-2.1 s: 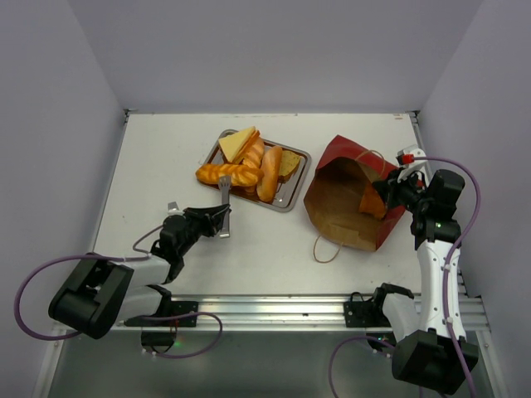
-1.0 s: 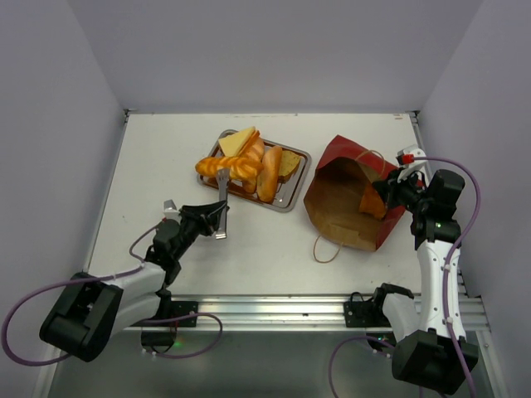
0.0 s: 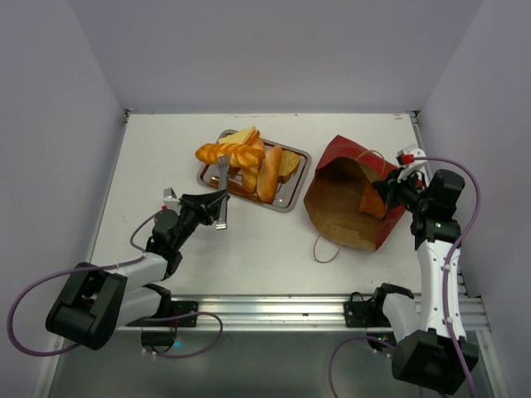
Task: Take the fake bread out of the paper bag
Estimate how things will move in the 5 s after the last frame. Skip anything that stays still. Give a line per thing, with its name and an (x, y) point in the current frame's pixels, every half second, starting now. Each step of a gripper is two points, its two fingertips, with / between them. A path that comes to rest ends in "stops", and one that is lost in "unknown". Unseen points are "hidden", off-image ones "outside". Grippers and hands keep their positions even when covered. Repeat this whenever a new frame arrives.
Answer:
braided bread loaf: (230, 154) (250, 143) (265, 137) (262, 141) (257, 139) (255, 142) (254, 144) (253, 145) stops
metal tongs: (222, 192) (237, 179) (247, 172) (244, 177) (239, 176) (237, 178) (236, 179) (235, 180) (234, 181) (233, 183) (231, 184)
robot's left gripper: (227, 194)/(226, 191) (242, 176)/(242, 174) (251, 178)/(252, 175) (246, 182)/(247, 180) (243, 180)/(244, 178) (241, 182)/(241, 180) (239, 185)/(241, 181) (238, 187)/(240, 182) (236, 189)/(238, 182) (234, 191)/(236, 184) (233, 193)/(235, 186)

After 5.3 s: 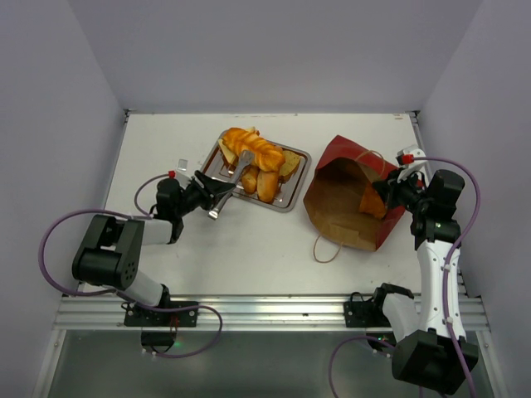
metal tongs: (231, 185) (228, 191) (226, 193) (252, 225) (280, 249) (314, 227) (334, 216) (338, 214) (336, 213) (335, 213) (329, 211)
robot's left gripper: (232, 193)/(234, 186) (228, 199)/(232, 192) (227, 200)/(230, 194) (226, 208)/(228, 207) (278, 255)/(280, 257) (317, 223)/(325, 227) (330, 218)/(339, 222) (332, 212)/(341, 216) (337, 211)/(346, 215) (335, 216)/(340, 218) (331, 217)/(332, 217)

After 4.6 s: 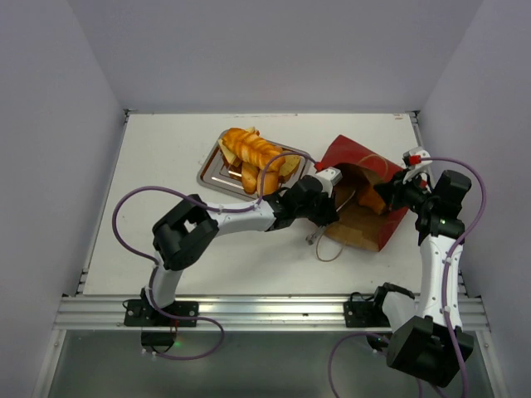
orange bread chunk: (373, 197) (366, 193) (358, 192) (351, 201) (346, 209) (332, 199) (300, 162) (256, 130) (218, 133) (203, 151) (209, 158)
metal tongs: (334, 213) (326, 210) (317, 212) (305, 221) (291, 229) (272, 224) (250, 200) (227, 175) (208, 175) (200, 186) (203, 190)
robot's left gripper: (337, 217)/(338, 217) (329, 215)/(329, 215) (317, 217)/(317, 218) (306, 223)/(307, 224) (291, 235)/(292, 235) (270, 238)/(270, 239) (253, 209)/(254, 210) (230, 180)/(231, 180) (206, 173)/(207, 173) (201, 188)/(201, 187) (207, 190)/(207, 189)

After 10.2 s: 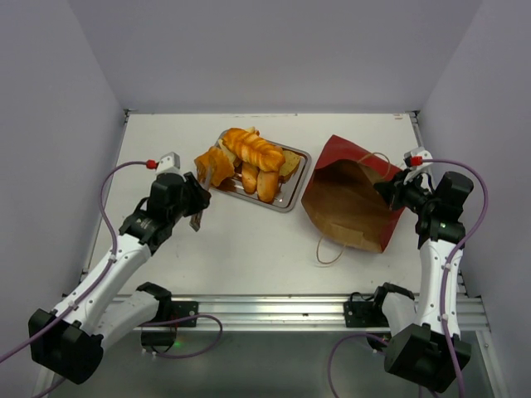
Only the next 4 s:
metal tongs: (201, 197) (192, 185) (161, 173) (171, 192) stops
red paper bag: (353, 195) (352, 195) (352, 195) (352, 195) (352, 195) (360, 147) (359, 168) stops
robot's left gripper: (198, 198)/(209, 194) (193, 195)/(203, 191) (162, 174)/(166, 173) (169, 197)/(174, 196) (158, 202)/(184, 197) (145, 171)/(174, 164) (153, 185)/(182, 179) (160, 184)/(187, 180) (164, 183)/(191, 181)
robot's right gripper: (375, 185)/(375, 185) (375, 184)/(375, 184) (375, 184)/(375, 184) (374, 185)/(374, 185) (375, 184)/(375, 184) (397, 145)/(397, 145) (388, 168)/(390, 170) (390, 156)/(414, 166) (402, 162)/(434, 170)

